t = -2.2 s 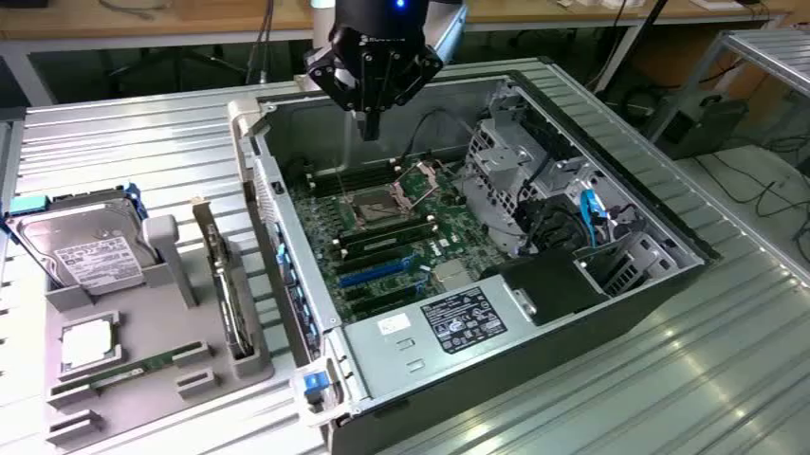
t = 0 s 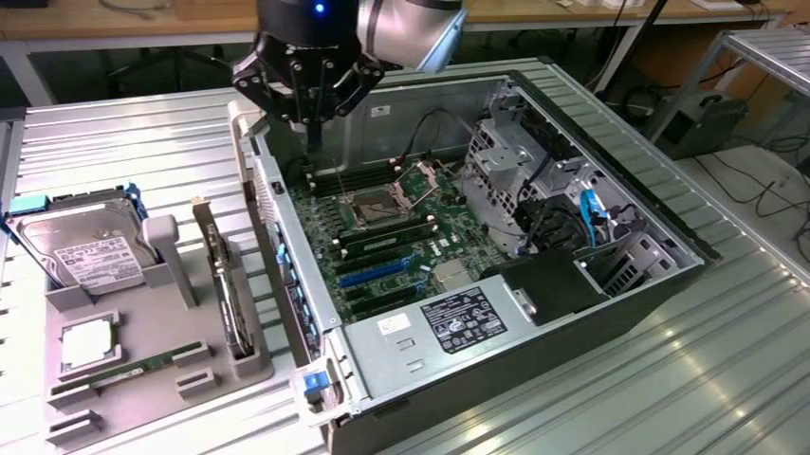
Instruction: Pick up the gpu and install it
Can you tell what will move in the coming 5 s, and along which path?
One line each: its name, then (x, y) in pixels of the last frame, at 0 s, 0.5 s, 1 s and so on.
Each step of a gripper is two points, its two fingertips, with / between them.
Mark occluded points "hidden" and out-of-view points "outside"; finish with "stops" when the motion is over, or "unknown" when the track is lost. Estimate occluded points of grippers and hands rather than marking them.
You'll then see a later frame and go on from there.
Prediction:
gripper: (384, 141)/(383, 142) (343, 152)/(342, 152) (321, 159)/(320, 159) (302, 166)/(301, 166) (289, 174)/(288, 174) (285, 186)/(284, 186) (284, 192)/(283, 192) (284, 192)/(283, 192) (284, 192)/(283, 192) (288, 192)/(280, 193) (296, 212)/(268, 215)

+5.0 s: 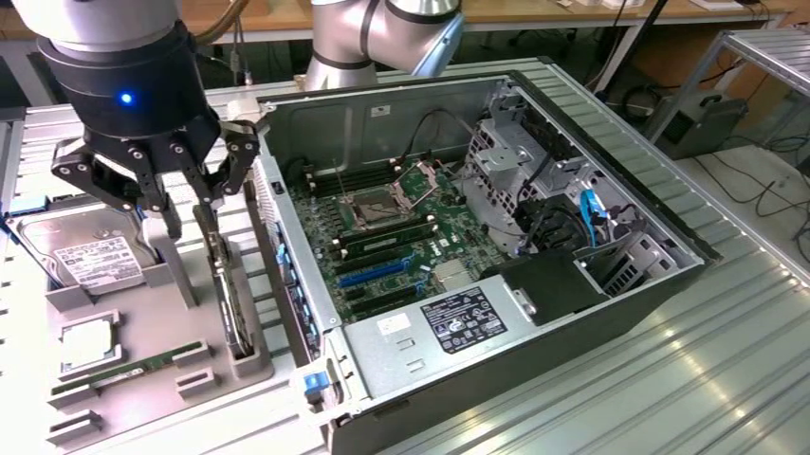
gripper: (296, 212)/(268, 215) (300, 229)/(273, 232) (300, 229)/(273, 232) (300, 229)/(273, 232) (300, 229)/(273, 232) (304, 228)/(269, 232) (305, 230)/(271, 234) (306, 236)/(272, 240) (308, 241)/(275, 246) (312, 246)/(279, 251) (312, 251)/(280, 255)

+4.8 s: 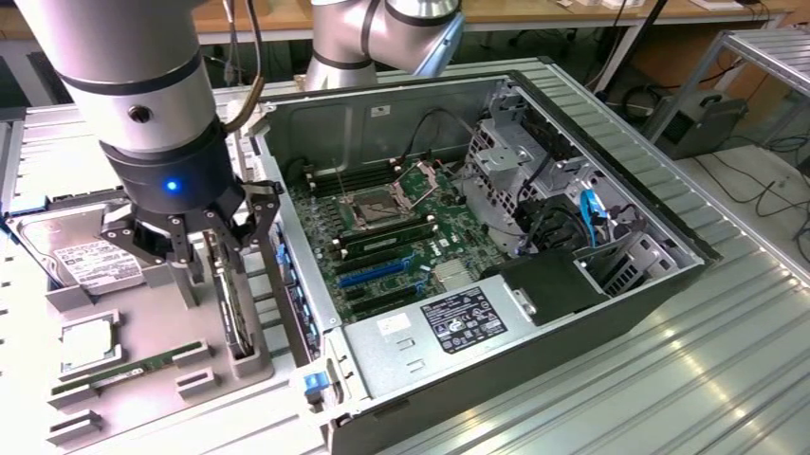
gripper: (312, 249)/(280, 253) (313, 253)/(281, 257) (313, 258)/(282, 262) (313, 263)/(283, 267) (312, 267)/(282, 271) (310, 270)/(280, 274) (309, 273)/(280, 277) (309, 274)/(280, 278) (310, 274)/(280, 278) (306, 275)/(284, 278) (302, 275)/(287, 277)

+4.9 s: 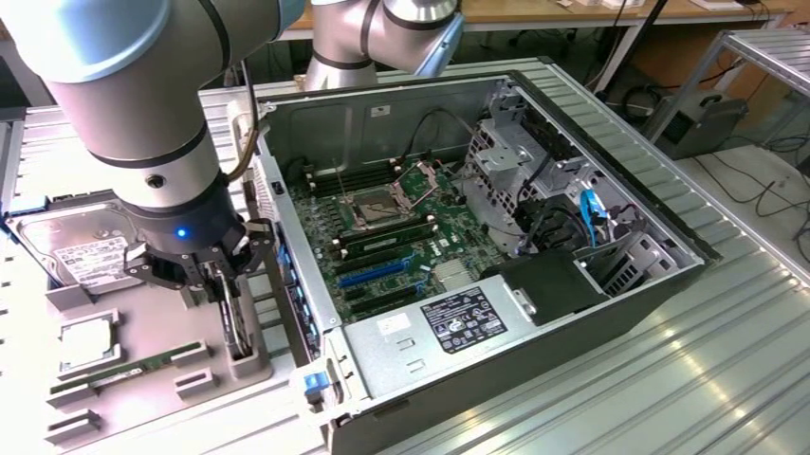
graphics card: (225, 287) (225, 287) (224, 287) (224, 287) (223, 287) (221, 286) (218, 280) (214, 273) (211, 259) (207, 246) (203, 232)
gripper: (305, 275)/(285, 278) (302, 275)/(287, 277) (302, 275)/(288, 277) (302, 275)/(288, 277) (302, 274)/(287, 276) (302, 271)/(287, 273) (301, 266)/(286, 268) (300, 255)/(284, 257) (297, 234)/(281, 237) (296, 218)/(279, 220) (295, 197)/(277, 199)

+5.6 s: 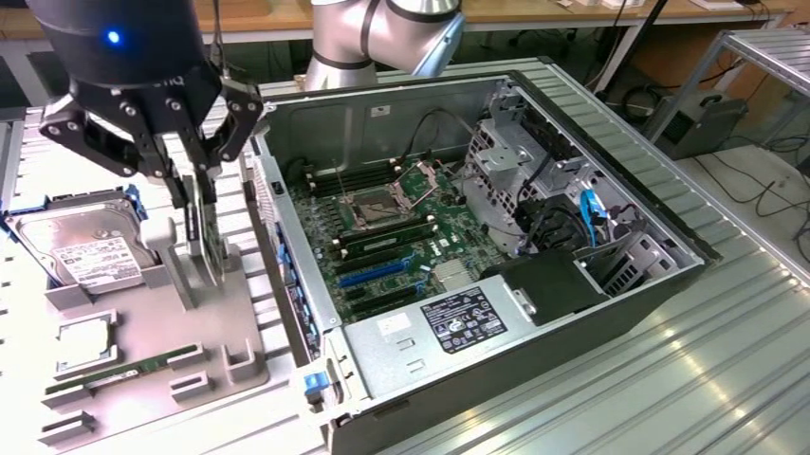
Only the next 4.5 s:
graphics card: (199, 216) (204, 201) (216, 184) (238, 173) (274, 165) (306, 160) (334, 163) (361, 168) (388, 173) (415, 178)
gripper: (295, 170)/(276, 172) (299, 156)/(280, 158) (318, 146)/(298, 148) (340, 142)/(321, 144) (364, 139)/(346, 141) (391, 137)/(373, 138) (414, 136)/(397, 137) (437, 141)/(420, 143) (467, 150)/(451, 151) (486, 156)/(471, 157)

